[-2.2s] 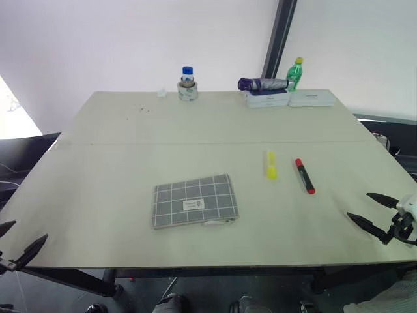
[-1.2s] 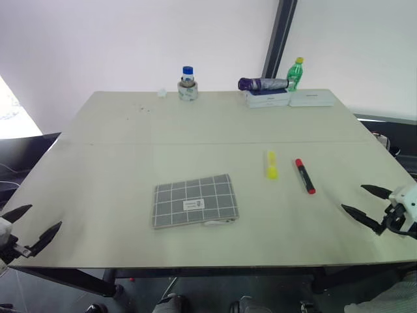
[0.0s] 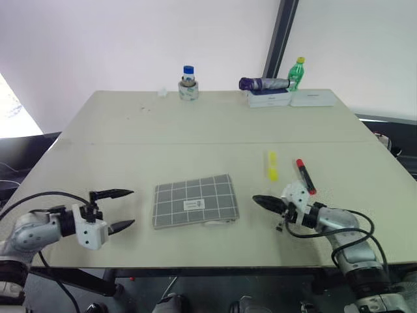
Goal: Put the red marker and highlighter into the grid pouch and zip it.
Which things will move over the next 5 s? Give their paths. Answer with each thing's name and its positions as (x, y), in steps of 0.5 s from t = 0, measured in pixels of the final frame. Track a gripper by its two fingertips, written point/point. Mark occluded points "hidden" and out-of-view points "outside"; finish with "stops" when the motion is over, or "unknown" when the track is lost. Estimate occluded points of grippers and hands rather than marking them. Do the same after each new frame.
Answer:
gray grid pouch: (195, 202) (196, 201) (201, 202) (204, 203) (201, 204) (197, 202) (193, 201) (186, 195) (178, 188) (176, 186) (179, 184)
left gripper: (134, 192)/(135, 220) (155, 194)/(152, 221) (163, 193)/(159, 219) (164, 194)/(160, 220) (162, 196)/(157, 221) (166, 202)/(162, 218) (170, 207)/(167, 214) (170, 205)/(168, 208) (165, 198)/(164, 200) (164, 197)/(163, 200) (168, 196)/(167, 199)
right gripper: (253, 196)/(253, 198) (240, 197)/(240, 199) (234, 195)/(234, 197) (239, 193)/(239, 195) (244, 191)/(244, 193) (240, 188)/(240, 191) (237, 186)/(236, 190) (235, 181)/(229, 191) (232, 180)/(216, 195) (220, 188)/(209, 195) (210, 189)/(208, 192)

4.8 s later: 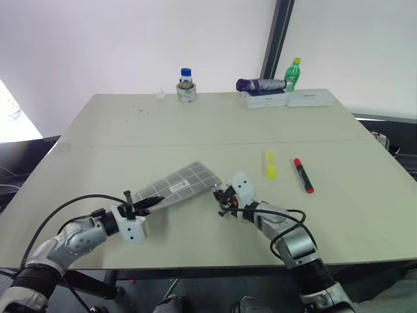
gray grid pouch: (176, 186) (185, 179) (194, 169) (190, 169) (188, 171) (187, 171) (184, 172) (184, 171) (185, 173) (187, 173) (189, 170)
yellow highlighter: (271, 165) (271, 165) (271, 165) (271, 165) (271, 165) (271, 165) (271, 165) (271, 165) (269, 163) (253, 162) (229, 164)
left gripper: (164, 197)/(163, 200) (175, 191)/(173, 193) (186, 178)/(185, 181) (180, 177)/(180, 180) (177, 180)/(177, 183) (176, 180)/(175, 183) (174, 181)/(173, 184) (174, 182)/(173, 184) (175, 183)/(174, 186) (177, 183)/(176, 185) (179, 180)/(178, 183)
right gripper: (215, 191)/(213, 193) (198, 190)/(196, 193) (175, 195)/(174, 198) (197, 185)/(190, 213) (218, 170)/(207, 190) (246, 172)/(230, 186) (282, 172)/(256, 183) (283, 170)/(258, 177) (276, 167)/(259, 171) (263, 168)/(254, 173) (243, 167)/(235, 177)

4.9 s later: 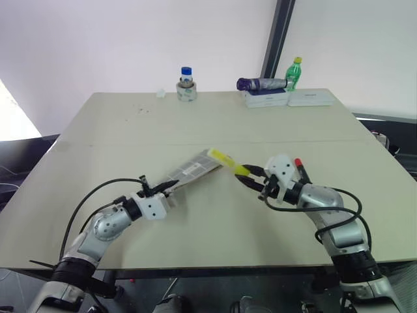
gray grid pouch: (189, 170) (187, 171) (187, 171) (188, 170) (192, 176) (200, 181) (204, 184) (199, 179) stops
yellow highlighter: (229, 162) (230, 172) (238, 170) (235, 176) (223, 183) (212, 186) hidden hidden hidden hidden hidden
red and black marker: (305, 176) (305, 176) (305, 176) (305, 176) (305, 176) (305, 176) (305, 176) (305, 176) (305, 176) (304, 176) (291, 167)
left gripper: (179, 180)/(179, 183) (177, 180)/(176, 183) (177, 180)/(176, 183) (177, 181)/(176, 183) (181, 185)/(180, 187) (189, 188)/(188, 190) (193, 188)/(192, 191) (184, 184)/(183, 187) stops
right gripper: (242, 165)/(235, 175) (243, 174)/(237, 184) (251, 173)/(244, 182) (248, 178)/(240, 188) (235, 180)/(231, 191) (220, 181)/(218, 192) (219, 172)/(214, 201) (265, 163)/(247, 188) (311, 162)/(284, 173) (315, 173)/(298, 178) (300, 177)/(293, 179)

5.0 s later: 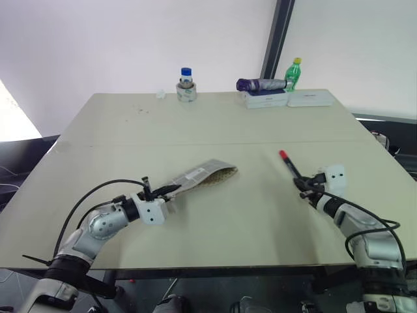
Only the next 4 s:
gray grid pouch: (196, 177) (198, 177) (207, 182) (210, 184) (213, 181) (220, 181) (222, 181) (218, 185) (212, 185)
red and black marker: (291, 167) (242, 190) (229, 193) (221, 190) hidden hidden hidden hidden hidden
left gripper: (182, 185)/(181, 188) (184, 185)/(183, 188) (192, 188)/(191, 191) (197, 189)/(196, 191) (199, 186)/(198, 188) (206, 185)/(205, 188) (207, 186)/(206, 189) (204, 191)/(202, 194) (197, 192)/(196, 195)
right gripper: (300, 177)/(293, 179) (257, 194)/(253, 202) (241, 190)/(239, 199) (234, 174)/(230, 201) (236, 191)/(228, 218) (207, 198)/(198, 219) (195, 204)/(192, 211) (227, 201)/(226, 205) (257, 186)/(254, 189)

